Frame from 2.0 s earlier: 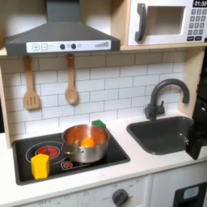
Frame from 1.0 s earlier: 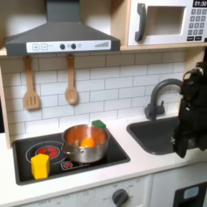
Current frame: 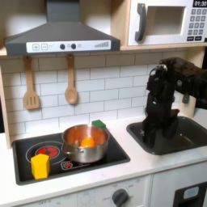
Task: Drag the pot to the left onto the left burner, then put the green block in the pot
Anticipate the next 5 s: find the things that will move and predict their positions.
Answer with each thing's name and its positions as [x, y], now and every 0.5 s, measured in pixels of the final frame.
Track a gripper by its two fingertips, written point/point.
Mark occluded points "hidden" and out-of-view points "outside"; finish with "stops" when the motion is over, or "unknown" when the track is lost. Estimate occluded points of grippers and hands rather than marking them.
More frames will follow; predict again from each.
gripper: [148, 145]/[163, 138] [139, 142]/[153, 135] [125, 138]/[139, 131] [113, 138]/[127, 130] [109, 138]/[122, 130] [101, 137]/[114, 129] [93, 136]/[105, 127] [87, 136]/[99, 127] [83, 138]/[95, 130] [83, 140]/[95, 132] [81, 142]/[93, 135]

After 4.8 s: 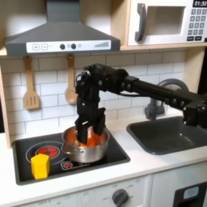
steel pot: [86, 144] [86, 144] [86, 144] [86, 144] [85, 144] [84, 144] [82, 145] [77, 147] [72, 147] [69, 148] [68, 148]
orange toy fruit: [88, 144] [88, 144] [88, 144] [88, 144] [86, 145] [84, 145] [80, 146] [75, 147] [70, 148] stops
gripper: [82, 142]/[94, 134] [80, 144]/[92, 136] [80, 144]/[92, 137] [80, 145]/[92, 138] [77, 149]/[89, 142] [69, 147]/[81, 139] [65, 146]/[77, 138] [59, 147]/[71, 139] [52, 147]/[64, 138] [51, 147]/[62, 138] [49, 147]/[61, 138]

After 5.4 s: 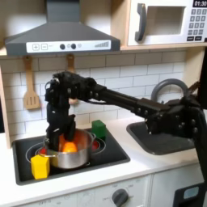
gripper: [53, 149]/[65, 140] [61, 139]/[72, 130] [64, 134]/[75, 125] [75, 132]/[87, 123] [92, 133]/[104, 124] [105, 135]/[118, 127] [113, 140]/[127, 133] [113, 144]/[126, 137] [109, 148]/[122, 141] [106, 143]/[119, 136] [103, 140]/[116, 133]

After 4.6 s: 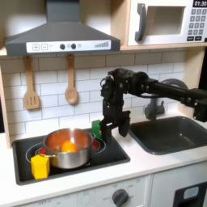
gripper: [106, 142]/[119, 136] [103, 139]/[115, 132] [102, 135]/[114, 129] [97, 135]/[109, 129] [96, 135]/[107, 129] [95, 135]/[106, 129] [94, 136]/[105, 130] [96, 135]/[107, 129] [96, 135]/[107, 128] [94, 133]/[105, 127] [93, 133]/[103, 127]

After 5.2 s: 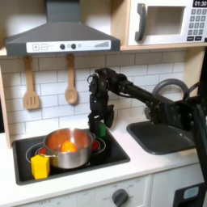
green block: [99, 130] [99, 129] [99, 129] [98, 129] [98, 128] [100, 126] [102, 124] [105, 124] [108, 130] [109, 136] [112, 140]
gripper: [93, 133]/[103, 127] [94, 135]/[104, 129] [96, 135]/[102, 132] [96, 135]/[102, 132] [96, 135]/[102, 132] [97, 132]/[102, 129] [99, 128]/[105, 125] [105, 132]/[111, 128] [107, 137]/[113, 134] [108, 144]/[115, 140] [111, 148]/[117, 144]

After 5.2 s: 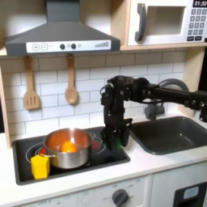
green block: [113, 141] [112, 143] [111, 145] [111, 146] [111, 147] [111, 148] stops
gripper: [112, 150]/[118, 146] [110, 151]/[117, 147] [108, 151]/[115, 148] [110, 153]/[116, 149] [109, 154]/[117, 150] [106, 156]/[120, 149] [106, 154]/[119, 147] [102, 150]/[115, 143] [102, 149]/[114, 143] [106, 150]/[112, 146] [106, 150]/[113, 147]

